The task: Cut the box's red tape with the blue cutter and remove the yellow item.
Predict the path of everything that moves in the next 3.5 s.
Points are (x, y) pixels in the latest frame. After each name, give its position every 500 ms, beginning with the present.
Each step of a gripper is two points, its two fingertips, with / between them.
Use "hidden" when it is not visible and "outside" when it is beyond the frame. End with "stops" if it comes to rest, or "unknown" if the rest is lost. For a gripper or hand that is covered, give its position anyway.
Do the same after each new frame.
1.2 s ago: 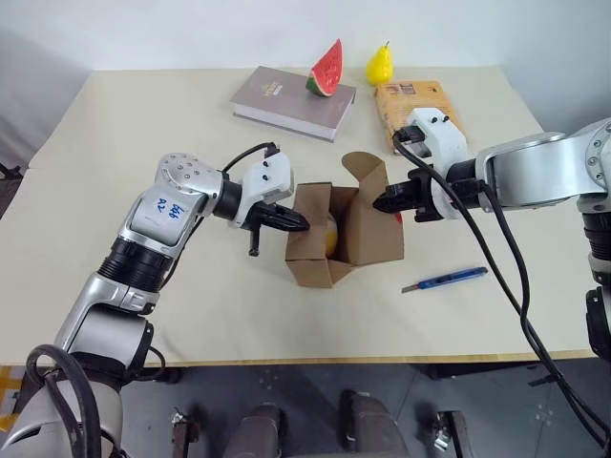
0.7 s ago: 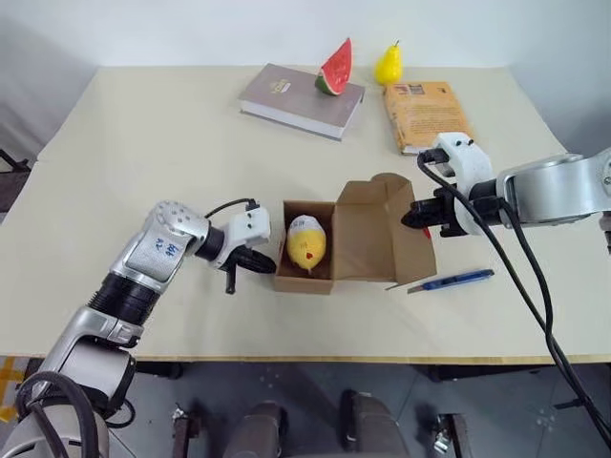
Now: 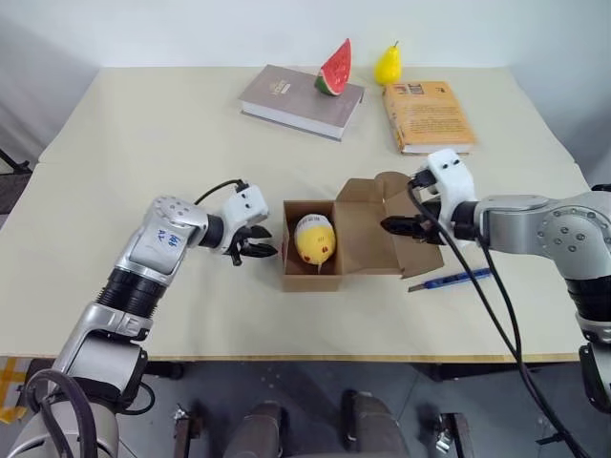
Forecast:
yellow and white plush toy: (314, 239) (316, 239) (317, 239) (321, 224) (305, 184) (194, 185) (146, 213) (159, 219)
left gripper: (278, 252)/(272, 235) (302, 255)/(294, 227) (329, 258)/(322, 224) (328, 229)/(326, 209) (311, 181)/(307, 170) (199, 182)/(194, 175) (149, 207)/(131, 196) (151, 216)/(111, 193)
right gripper: (380, 224)/(382, 221) (409, 245)/(422, 222) (437, 270)/(463, 226) (445, 266)/(475, 221) (455, 253)/(485, 206) (467, 242)/(488, 194) (468, 242)/(481, 197) (458, 240)/(470, 196)

